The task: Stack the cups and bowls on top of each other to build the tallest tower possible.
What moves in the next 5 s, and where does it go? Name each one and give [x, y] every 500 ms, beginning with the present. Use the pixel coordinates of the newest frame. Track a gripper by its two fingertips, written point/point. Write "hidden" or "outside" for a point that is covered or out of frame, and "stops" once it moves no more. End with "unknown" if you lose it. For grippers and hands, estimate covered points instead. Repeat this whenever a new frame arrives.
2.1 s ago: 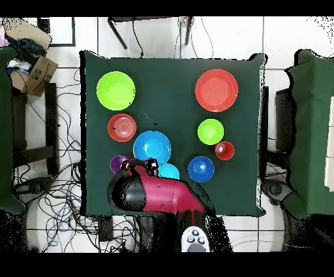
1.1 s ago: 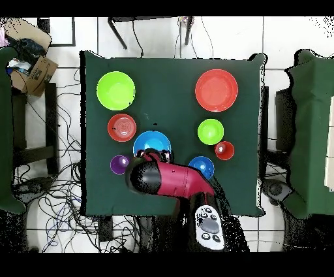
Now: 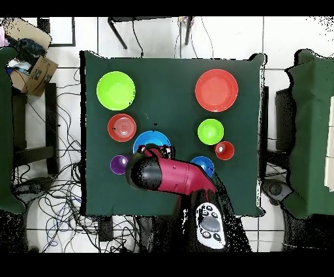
gripper: [153, 145]/[164, 145] [153, 145]/[163, 145] [152, 143]/[162, 143] [147, 137]/[158, 137] [137, 134]/[147, 133] [121, 132]/[131, 132] [114, 129]/[124, 131] [116, 125]/[126, 126] [116, 125]/[125, 127] [114, 125]/[124, 127] [114, 127]/[124, 129]

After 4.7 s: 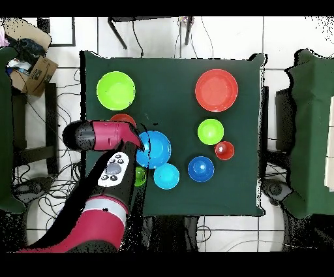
small red bowl: [122, 128] [122, 128] [122, 128] [119, 128] [116, 128] [114, 128] [114, 129] hidden [142, 123] [149, 122] [154, 121]
gripper: [113, 126]/[123, 128] [115, 129]/[124, 131] [114, 129]/[123, 132] [110, 129]/[119, 132] [107, 127]/[116, 130] [106, 128]/[115, 131] [118, 124]/[127, 127] [134, 118]/[143, 122] [144, 118]/[152, 122] [149, 119]/[157, 123] [153, 119]/[162, 122]

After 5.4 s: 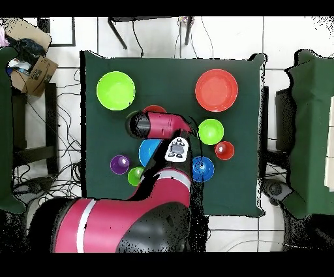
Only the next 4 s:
small red bowl: [154, 119] [155, 113] [157, 109] [158, 107] stops
gripper: [154, 116]/[162, 120] [155, 110]/[164, 114] [157, 105]/[165, 109] [157, 104]/[166, 107] stops

